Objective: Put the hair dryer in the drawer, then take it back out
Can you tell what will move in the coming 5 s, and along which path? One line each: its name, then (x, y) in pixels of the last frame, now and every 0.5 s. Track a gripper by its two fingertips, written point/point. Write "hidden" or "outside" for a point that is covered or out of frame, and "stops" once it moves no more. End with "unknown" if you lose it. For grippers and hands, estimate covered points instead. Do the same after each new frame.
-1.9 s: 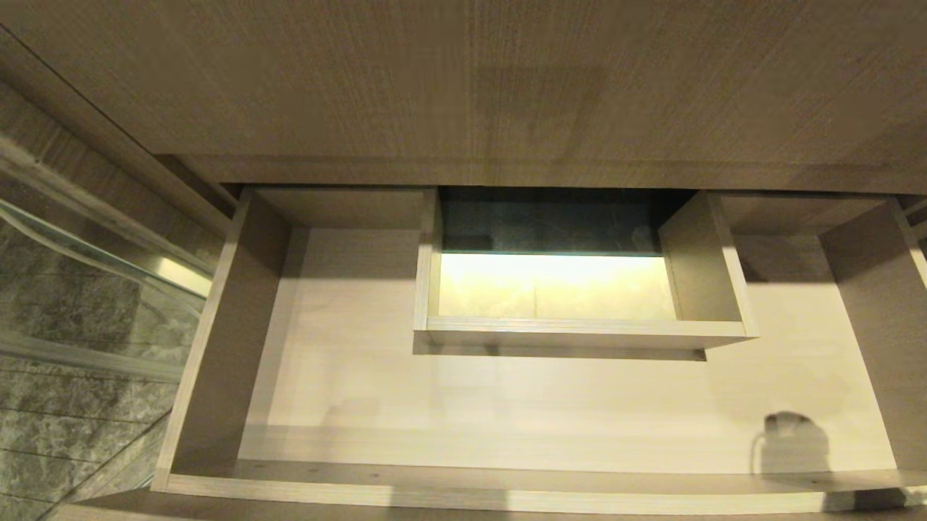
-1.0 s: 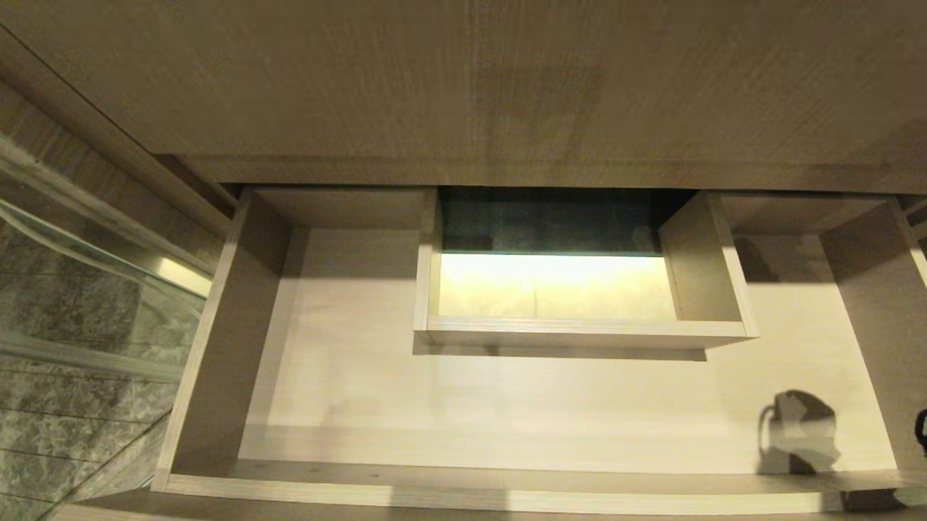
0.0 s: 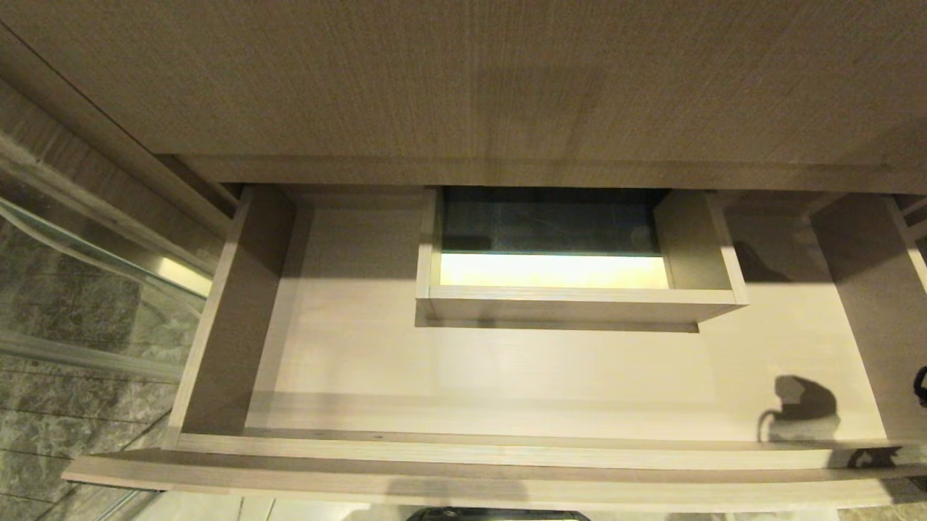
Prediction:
wooden drawer: (556, 327) (555, 312) (553, 287) (552, 256) (549, 211) (547, 192) (547, 187) (547, 187) (547, 191) (547, 196) (549, 204)
robot's right gripper: outside outside outside outside outside outside outside (897, 208)/(899, 207) (894, 207)/(896, 206) (912, 194)/(915, 193) outside

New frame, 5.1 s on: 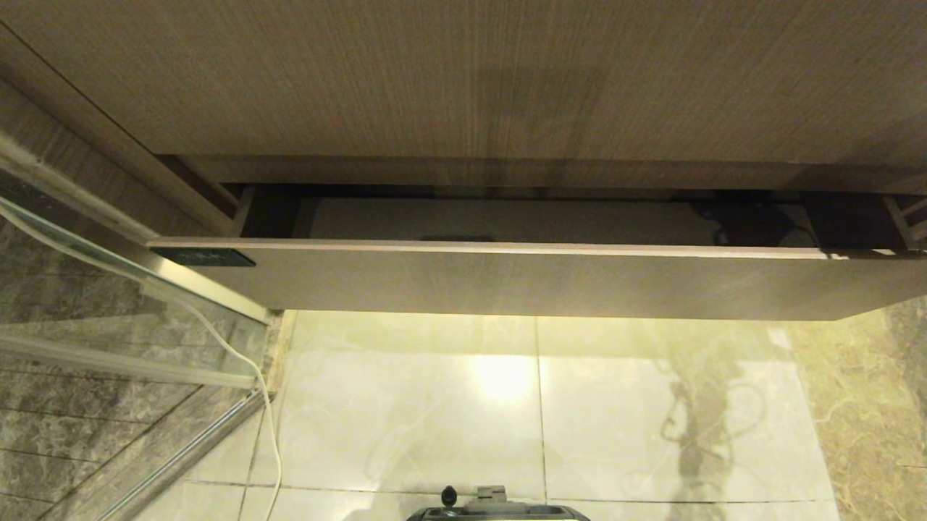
wooden drawer: (549, 205) (550, 224) (551, 244) (552, 253) (551, 236) (549, 220) (548, 202) (547, 184) (546, 171) stops

